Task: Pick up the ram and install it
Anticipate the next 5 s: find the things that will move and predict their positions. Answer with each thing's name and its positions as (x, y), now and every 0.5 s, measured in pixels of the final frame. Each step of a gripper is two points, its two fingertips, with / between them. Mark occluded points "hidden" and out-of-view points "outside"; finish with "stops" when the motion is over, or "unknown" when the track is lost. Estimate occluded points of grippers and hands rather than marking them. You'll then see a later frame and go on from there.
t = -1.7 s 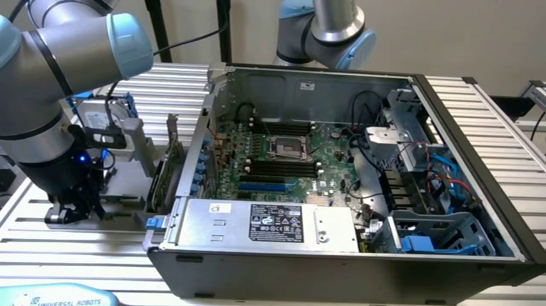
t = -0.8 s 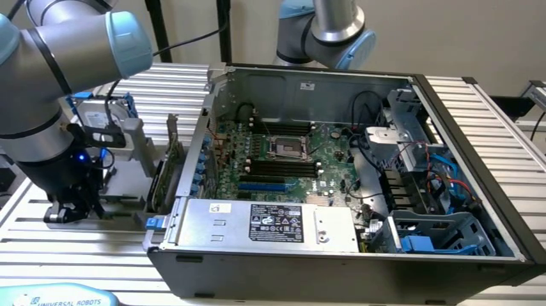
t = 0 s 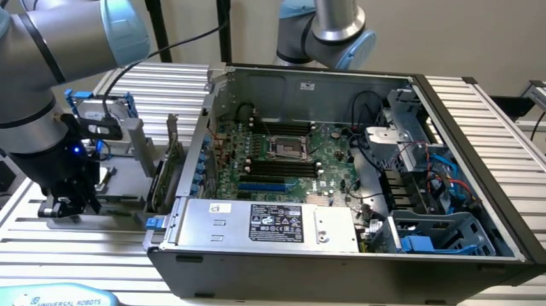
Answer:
green RAM stick: (89, 210) (84, 202) (78, 194) (73, 186) (69, 179) (66, 170) (65, 160) (66, 150) (75, 140) (86, 134) (102, 130)
gripper: (92, 209)/(91, 211) (87, 203)/(86, 204) (82, 195)/(81, 197) (77, 186)/(76, 188) (72, 177)/(71, 179) (69, 167)/(68, 169) (70, 157)/(69, 159) (72, 146)/(71, 148) (82, 138)/(81, 139) (98, 131)/(96, 133) (114, 127)/(113, 129)

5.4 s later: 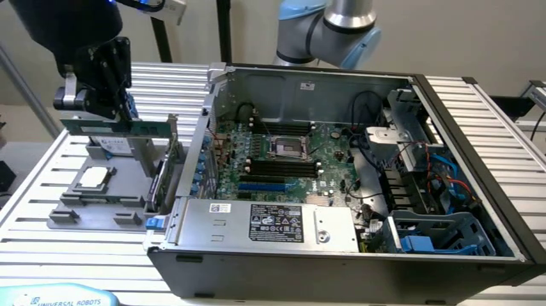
green RAM stick: (116, 128) (135, 127) (154, 126) (172, 126) (190, 125) (207, 124) (220, 120) (233, 115) (246, 111) (259, 106) (268, 105)
gripper: (128, 125)/(127, 126) (145, 123)/(145, 125) (163, 123)/(163, 124) (181, 123)/(181, 125) (199, 122)/(198, 124) (216, 121)/(216, 123) (232, 118)/(232, 120) (245, 113)/(245, 114) (256, 107)/(256, 109) (266, 103)/(266, 104) (273, 101)/(274, 102)

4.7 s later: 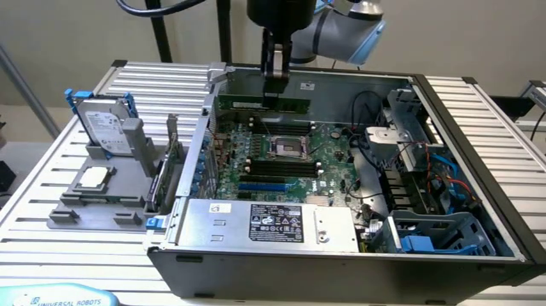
green RAM stick: (264, 105) (271, 105) (277, 105) (283, 108) (285, 110) (286, 112) (287, 113) (287, 113) (286, 115) (286, 119) (285, 122)
gripper: (269, 102)/(269, 103) (276, 101)/(276, 102) (281, 102)/(282, 103) (288, 104)/(288, 106) (290, 108)/(290, 110) (291, 111)/(291, 112) (291, 111)/(291, 112) (291, 111)/(291, 112) (291, 111)/(291, 113) (290, 115)/(290, 117) (290, 119)/(290, 120)

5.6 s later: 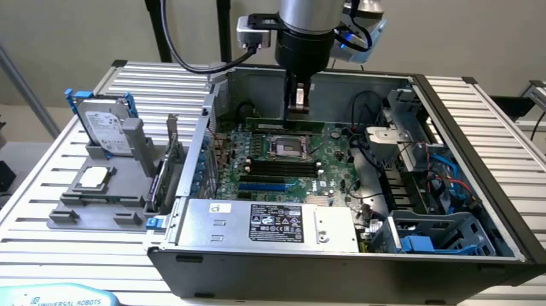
green RAM stick: (285, 127) (284, 130) (284, 133) (285, 137) (285, 141) (286, 145) (285, 149) (285, 154) (284, 157) stops
gripper: (289, 123)/(289, 125) (288, 127)/(288, 128) (288, 131)/(288, 132) (288, 134)/(288, 136) (288, 138)/(288, 140) (289, 142)/(289, 143) (289, 146)/(289, 147) (289, 150)/(289, 151) (288, 154)/(288, 155) (288, 157)/(288, 158) (288, 159)/(288, 160)

